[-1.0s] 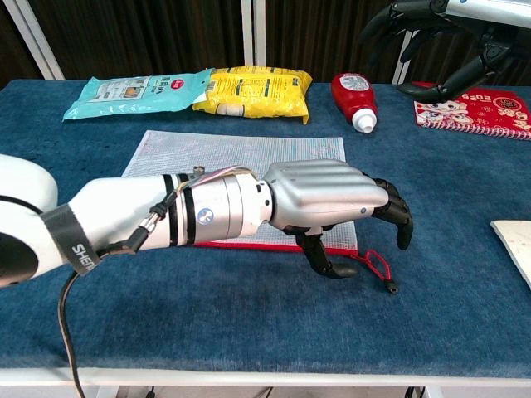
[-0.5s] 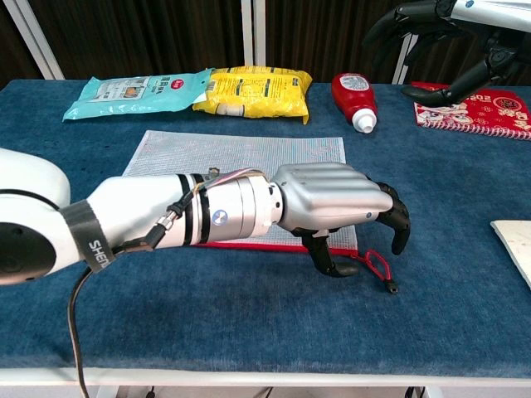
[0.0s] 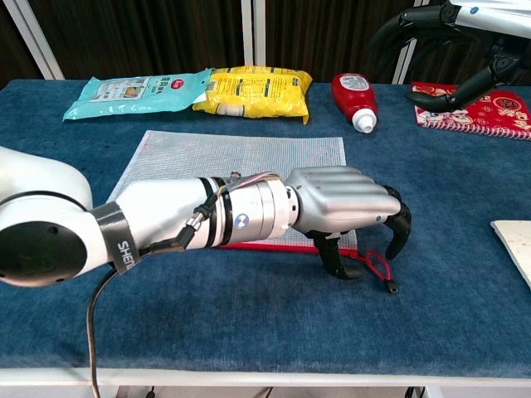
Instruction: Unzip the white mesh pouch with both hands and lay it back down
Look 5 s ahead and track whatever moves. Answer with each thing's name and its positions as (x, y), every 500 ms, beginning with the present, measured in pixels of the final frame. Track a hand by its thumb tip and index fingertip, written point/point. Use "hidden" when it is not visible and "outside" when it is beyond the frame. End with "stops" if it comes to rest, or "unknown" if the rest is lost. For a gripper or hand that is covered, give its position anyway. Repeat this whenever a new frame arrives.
white mesh pouch with red zipper: (234, 189) (234, 189) (234, 189) (234, 189) (234, 188) (227, 181) (217, 172) (212, 168) (211, 167) stops
left hand: (363, 274)/(388, 258) (366, 279)/(385, 264) (368, 278)/(376, 269) (366, 269)/(371, 263) (361, 249)/(365, 246) (319, 159)/(325, 157) (277, 61)/(283, 58) (258, 36)/(264, 34) (259, 29)/(265, 27) (257, 29)/(263, 27) (239, 41)/(245, 39)
right hand: (406, 95)/(368, 49) (411, 95)/(375, 47) (414, 96)/(379, 49) (422, 93)/(386, 45) (438, 87)/(402, 37) (460, 84)/(421, 38) (424, 117)/(395, 88) (314, 121)/(293, 95) (275, 120)/(262, 98) (270, 120)/(262, 98) (265, 114)/(263, 94)

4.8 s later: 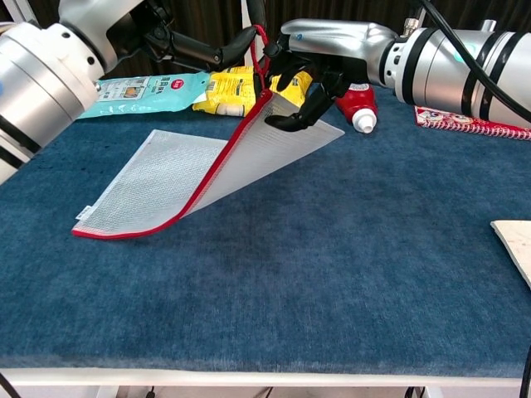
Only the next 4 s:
white mesh pouch with red zipper: (209, 167) (208, 159) (220, 151) (228, 137) (256, 116) (265, 112) (246, 153) (247, 180) (254, 197)
left hand: (254, 30)/(260, 27) (216, 59)/(222, 56) (187, 109)/(193, 105) (166, 145)/(172, 142) (112, 169)/(118, 165) (65, 177)/(70, 172) (52, 170)/(59, 124) outside outside
right hand: (265, 119)/(261, 98) (265, 105)/(265, 89) (273, 94)/(276, 81) (277, 77)/(281, 65) (310, 54)/(315, 44) (329, 56)/(334, 45) (305, 114)/(309, 103) (362, 192)/(328, 148) (425, 255)/(354, 178)

